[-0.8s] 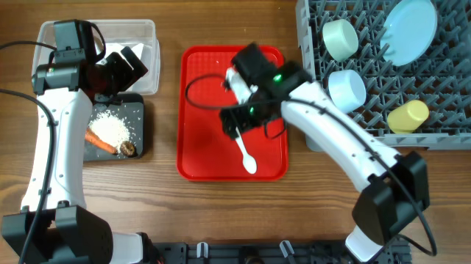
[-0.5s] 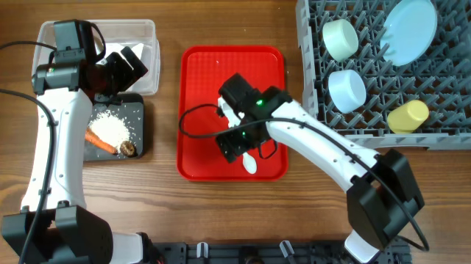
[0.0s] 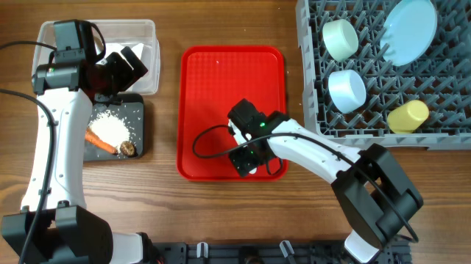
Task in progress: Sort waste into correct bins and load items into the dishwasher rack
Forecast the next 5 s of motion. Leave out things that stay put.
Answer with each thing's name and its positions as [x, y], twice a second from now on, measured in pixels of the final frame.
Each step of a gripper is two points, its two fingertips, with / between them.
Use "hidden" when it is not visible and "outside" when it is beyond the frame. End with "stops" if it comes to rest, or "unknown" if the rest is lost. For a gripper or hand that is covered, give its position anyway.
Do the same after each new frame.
white plastic spoon: [243, 150] [244, 150] [247, 153] [249, 128] [297, 89] [339, 75] [330, 84] hidden hidden hidden hidden
robot's right gripper: [238, 166]/[261, 152] [244, 159]/[256, 152] [251, 158]/[252, 157] [252, 147]/[253, 146] [305, 71]/[306, 71] [338, 79]/[340, 79] [316, 94]/[341, 93] [322, 80]/[351, 79] [325, 95]/[368, 93] [312, 77]/[354, 61] [308, 140]/[347, 123]

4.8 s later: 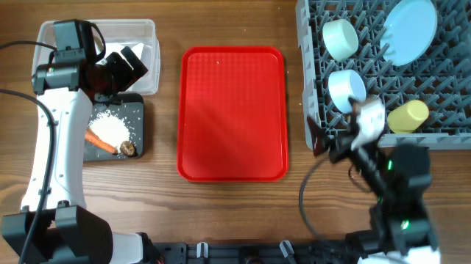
robot's left gripper: [115, 92]/[144, 67] [115, 92]/[144, 67] [115, 92]/[144, 67] [115, 92]/[144, 67] [114, 94]/[143, 69] [91, 89]/[130, 73] [121, 133]/[154, 127] [122, 139]/[156, 134] [125, 142]/[158, 138] stops
robot's right gripper: [309, 118]/[348, 100] [312, 145]/[350, 131] [318, 143]/[357, 132] stops

